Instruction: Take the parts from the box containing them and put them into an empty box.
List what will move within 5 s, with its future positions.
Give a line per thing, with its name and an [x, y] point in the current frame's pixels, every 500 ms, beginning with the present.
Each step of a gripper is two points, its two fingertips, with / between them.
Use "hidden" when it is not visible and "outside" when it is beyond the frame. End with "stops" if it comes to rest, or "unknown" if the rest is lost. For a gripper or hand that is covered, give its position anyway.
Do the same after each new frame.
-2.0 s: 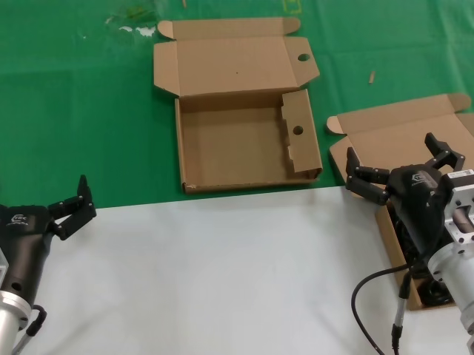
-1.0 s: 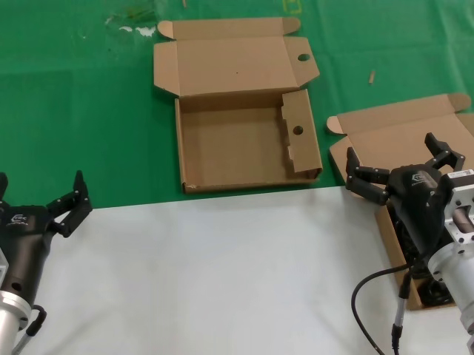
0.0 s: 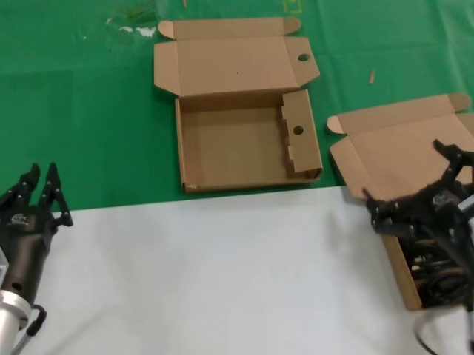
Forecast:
bundled black power cable: [440, 221] [440, 221] [440, 221] [440, 221] [440, 221] [441, 223] [449, 214] [457, 202] [432, 158] [371, 118] [302, 114]
robot's right gripper: [367, 194]/[434, 147] [417, 268]/[436, 188] outside/[455, 194] outside/[451, 200] [464, 251]/[448, 210] [456, 242]/[449, 223] [453, 212]/[451, 205] [465, 193]/[463, 189] [440, 147]/[438, 142] [367, 93]/[366, 89] [284, 70]/[283, 66]

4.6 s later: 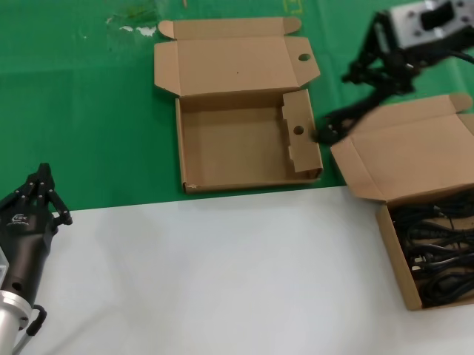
bundled black power cable: [358, 111] [288, 115] [230, 118] [226, 118] [222, 118] [227, 125] [225, 130] [227, 132] [231, 134] [234, 135] [234, 135]
robot's right gripper: [350, 84]/[348, 79] [270, 73]/[268, 68] [227, 97]/[225, 93] [221, 107]/[220, 103] [222, 107]/[221, 103] [220, 102]/[219, 98] [220, 103]/[219, 99] [220, 102]/[219, 97] [227, 101]/[225, 94] [229, 106]/[225, 86] [230, 112]/[224, 59]

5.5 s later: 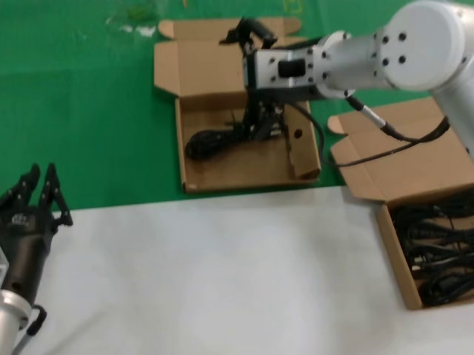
robot's left gripper: [37, 165]/[48, 165] [27, 167]/[57, 166] [9, 171]/[71, 170] outside/[79, 175] stops
robot's right gripper: [228, 123]/[223, 50] [202, 133]/[215, 53] [201, 130]/[238, 58] [233, 127]/[291, 72] [290, 135]/[360, 102] [346, 153]/[421, 138] stops

